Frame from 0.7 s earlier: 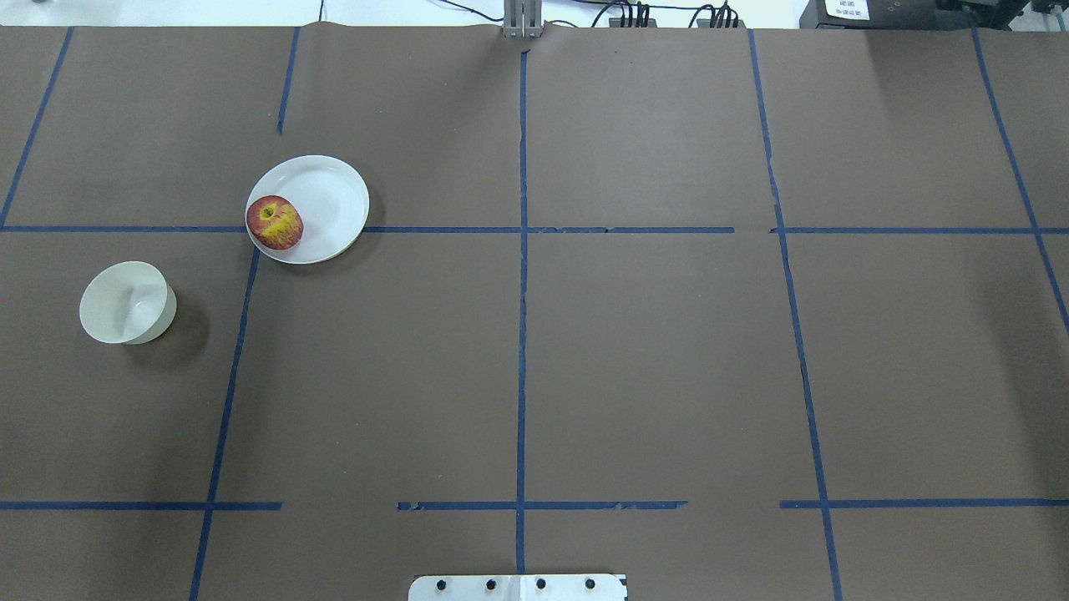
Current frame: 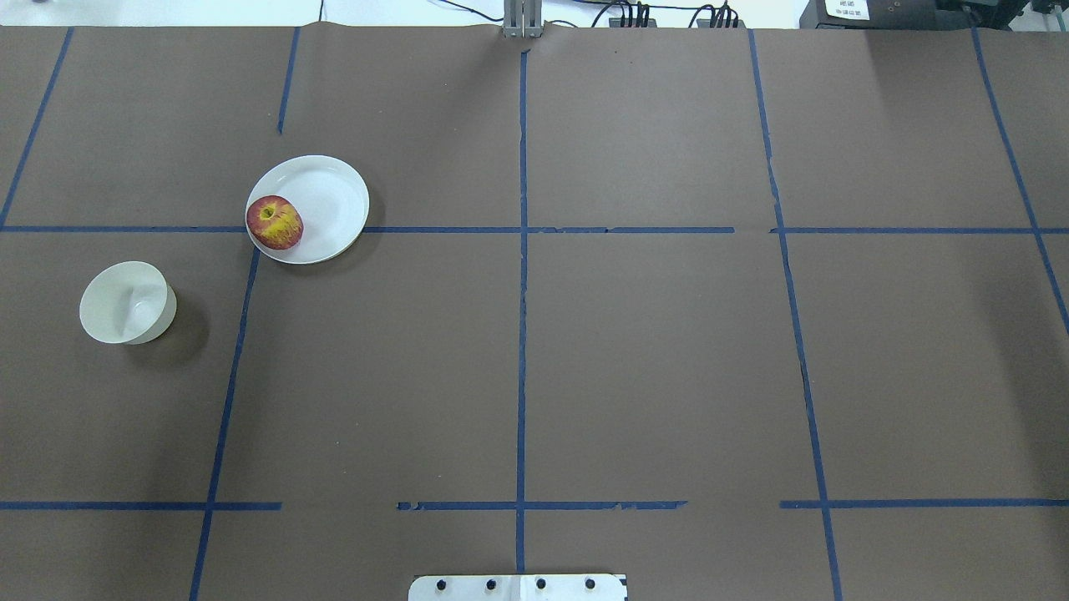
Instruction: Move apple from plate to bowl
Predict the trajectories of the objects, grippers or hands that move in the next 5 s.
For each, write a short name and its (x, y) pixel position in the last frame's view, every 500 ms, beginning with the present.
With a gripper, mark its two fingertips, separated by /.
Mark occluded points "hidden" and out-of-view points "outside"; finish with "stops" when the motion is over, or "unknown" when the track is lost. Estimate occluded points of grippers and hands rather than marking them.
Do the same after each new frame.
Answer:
red and yellow apple: (274, 222) (274, 222) (274, 222) (274, 222) (274, 222) (274, 222) (274, 222) (274, 222) (274, 222) (244, 201) (198, 192)
robot's left gripper: outside outside outside (116, 144)/(185, 150) (209, 173)/(270, 173) (242, 207)/(301, 207) (243, 211)/(301, 212) (244, 216)/(301, 217) (247, 221)/(300, 222) (240, 210)/(284, 210) (175, 173)/(224, 176)

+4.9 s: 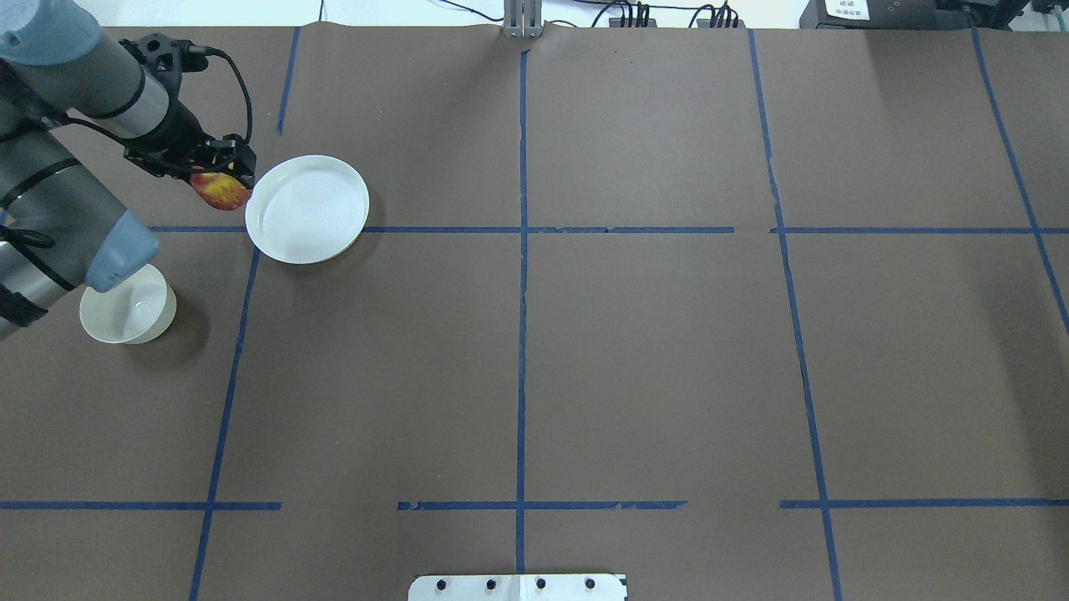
red and yellow apple: (219, 184) (140, 213) (61, 242) (77, 269) (112, 294) (118, 298) (122, 301) stops
robot's left gripper: (201, 181)/(247, 182) (88, 181)/(141, 190) (26, 233)/(81, 239) (64, 267)/(115, 267) (90, 291)/(140, 290) (93, 298)/(142, 297) (83, 298)/(147, 297) (64, 279)/(129, 286) outside outside outside

